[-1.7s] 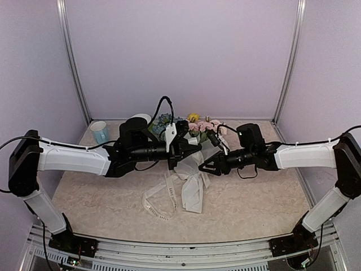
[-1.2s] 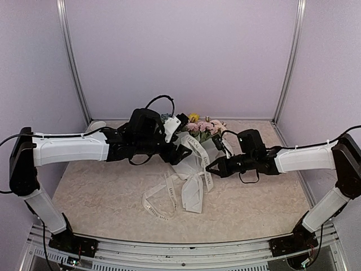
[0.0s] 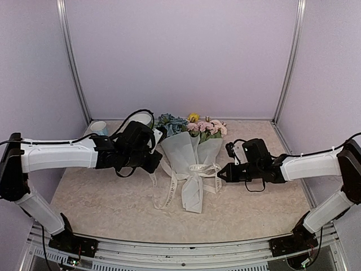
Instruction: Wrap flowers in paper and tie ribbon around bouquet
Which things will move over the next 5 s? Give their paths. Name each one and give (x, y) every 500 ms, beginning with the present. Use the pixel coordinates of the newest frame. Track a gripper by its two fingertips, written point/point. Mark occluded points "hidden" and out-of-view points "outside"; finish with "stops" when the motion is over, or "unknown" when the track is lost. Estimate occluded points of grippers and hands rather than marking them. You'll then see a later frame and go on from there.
cream printed ribbon: (183, 180) (189, 176) (194, 173) (194, 173) (193, 173) (191, 171) (191, 173) (192, 175) (195, 178) stops
robot's left gripper: (159, 158)/(159, 158) (183, 138)/(183, 138) (189, 142)/(189, 142) (189, 143)/(189, 143) (186, 142)/(186, 142) (181, 136)/(181, 136) (180, 139)/(180, 139) (180, 142)/(180, 143) (168, 163)/(176, 177) (167, 193)/(172, 205) (177, 197)/(179, 204)
robot's right gripper: (218, 174)/(219, 174) (230, 177)/(243, 181) (187, 153)/(192, 149) (182, 159)/(189, 153) (183, 163)/(188, 158) (181, 161)/(189, 155) (180, 163)/(185, 160) (180, 154)/(181, 154) (187, 152)/(188, 152) stops

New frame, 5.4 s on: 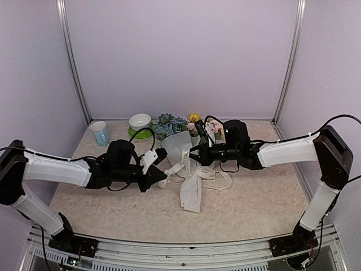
cream printed ribbon: (194, 174) (190, 174) (190, 184) (190, 184) (190, 184) (190, 185) (190, 186) (191, 181) (190, 170) (175, 174) (161, 177)
robot's left gripper: (167, 177)/(167, 177) (174, 156)/(174, 156) (160, 169)/(168, 184) (176, 161)/(183, 174) (187, 157)/(191, 165) (190, 162)/(190, 162) (195, 168)/(195, 168) (195, 169)/(195, 169) (195, 176)/(195, 176) (196, 179)/(196, 179) (196, 180)/(196, 180)
robot's right gripper: (186, 153)/(186, 153) (186, 155)/(186, 155) (185, 157)/(185, 157) (184, 156)/(184, 156) (184, 157)/(184, 157) (190, 151)/(196, 148) (221, 177)/(238, 176) (231, 179)/(231, 179) (195, 93)/(195, 93) (141, 101)/(141, 101) (126, 121)/(135, 121)

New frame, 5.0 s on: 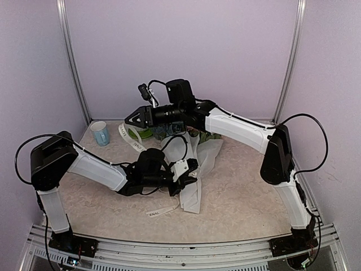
cream printed ribbon: (161, 177) (161, 188) (161, 188) (161, 188) (161, 188) (161, 188) (161, 188) (169, 185) (188, 179) (200, 188) (199, 202)
robot's left gripper: (196, 180)/(196, 180) (196, 180)/(196, 180) (193, 177)/(193, 177) (193, 175)/(193, 175) (191, 171)/(194, 180) (150, 139)/(164, 146) (113, 169)/(126, 168) (143, 155)/(143, 155) (218, 152)/(218, 152) (255, 173)/(255, 179) (242, 176)/(241, 205)
robot's right gripper: (127, 121)/(134, 121) (139, 120)/(155, 116) (200, 145)/(207, 136) (187, 171)/(191, 164) (187, 169)/(187, 169) (189, 167)/(189, 167) (189, 166)/(189, 166) (188, 162)/(188, 162) (191, 153)/(191, 153) (193, 155)/(193, 155) (195, 158)/(195, 158)

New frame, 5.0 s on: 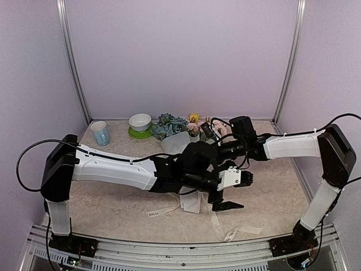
robot's left gripper: (244, 177)/(242, 207) (182, 138)/(189, 150) (181, 158)/(187, 169) (191, 161)/(191, 161) (191, 161)/(191, 161) (191, 162)/(191, 162) (191, 162)/(191, 162) (188, 161)/(188, 161) (183, 165)/(183, 165) (161, 166)/(170, 171) (192, 157)/(196, 171)
robot's right gripper: (195, 158)/(195, 158) (190, 154)/(190, 154) (187, 156)/(187, 156) (186, 156)/(187, 156) (195, 161)/(199, 159) (191, 168)/(194, 166) (190, 170)/(194, 167) (195, 168)/(195, 168) (199, 163)/(199, 163) (199, 166)/(199, 166) (198, 166)/(198, 166)

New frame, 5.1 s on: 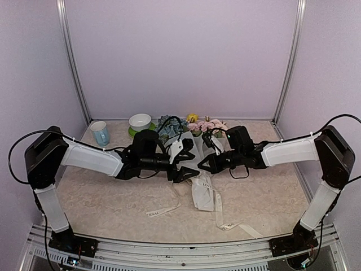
robot's left gripper: (194, 158)/(198, 173) (191, 184)/(190, 193) (192, 185)/(192, 185) (193, 173)/(193, 173) (194, 178)/(194, 178) (194, 179)/(194, 179) (194, 177)/(195, 178) (192, 178)/(192, 179) (187, 178)/(188, 179) (187, 174)/(188, 175) (188, 175)/(189, 176)
robot's right gripper: (198, 166)/(198, 166) (198, 168)/(198, 168) (198, 168)/(198, 167) (197, 168)/(198, 168) (203, 153)/(204, 153) (204, 170)/(204, 170) (195, 173)/(195, 173) (197, 167)/(198, 167) (195, 166)/(199, 164) (206, 176)/(213, 173) (211, 206)/(219, 202)

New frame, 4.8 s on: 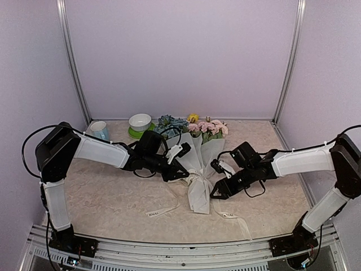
cream printed ribbon: (200, 197) (200, 197) (201, 199) (190, 200) (178, 201) (169, 202) (169, 202) (169, 202) (169, 202) stops
robot's left gripper: (188, 174)/(188, 176) (188, 174)/(189, 176) (189, 175)/(189, 176) (188, 175)/(189, 176) (186, 174)/(187, 175) (187, 174)/(188, 175) (187, 174)/(188, 176) (184, 172)/(188, 181) (188, 163)/(197, 184) (189, 169)/(194, 179) (191, 173)/(191, 173)
robot's right gripper: (211, 197)/(219, 193) (216, 215)/(225, 210) (224, 220)/(225, 220) (168, 185)/(168, 185) (154, 208)/(158, 197) (186, 168)/(192, 164) (190, 175)/(194, 172) (193, 175)/(193, 175) (195, 171)/(195, 171) stops

